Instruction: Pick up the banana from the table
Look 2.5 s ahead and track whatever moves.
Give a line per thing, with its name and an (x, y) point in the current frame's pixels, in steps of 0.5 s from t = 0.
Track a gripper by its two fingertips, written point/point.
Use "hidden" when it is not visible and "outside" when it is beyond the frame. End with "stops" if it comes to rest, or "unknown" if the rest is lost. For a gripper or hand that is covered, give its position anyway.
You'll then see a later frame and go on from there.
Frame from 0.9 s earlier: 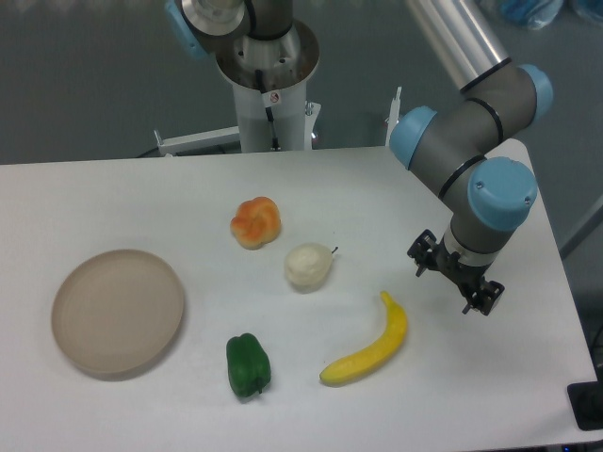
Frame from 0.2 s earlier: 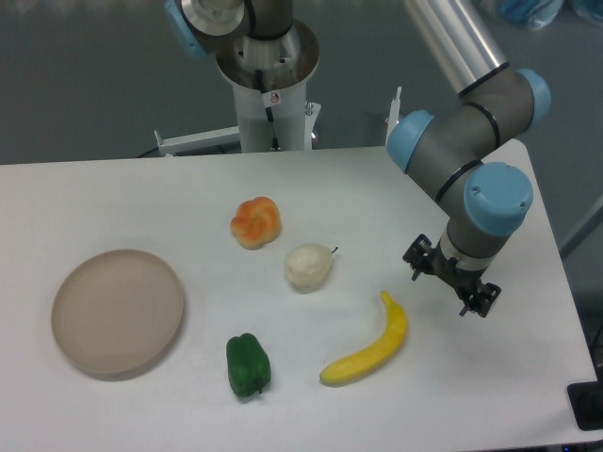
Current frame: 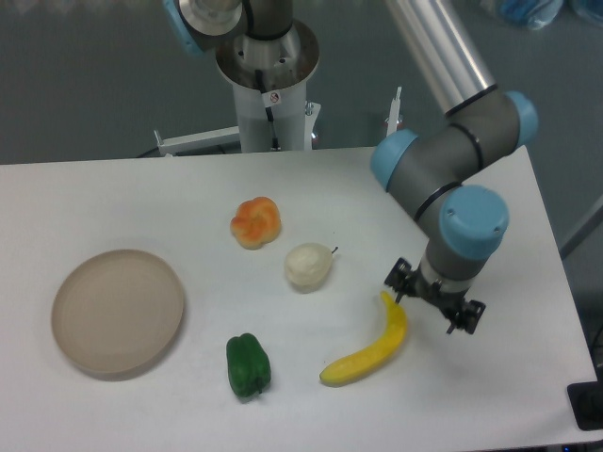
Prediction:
yellow banana: (376, 350) (376, 350) (376, 350) (374, 358) (413, 321) (449, 292)
gripper: (450, 323)/(403, 296) (424, 354)/(376, 329) (405, 360)/(359, 336) (385, 351)/(385, 351) (412, 331)/(412, 331) (469, 283)/(469, 283)

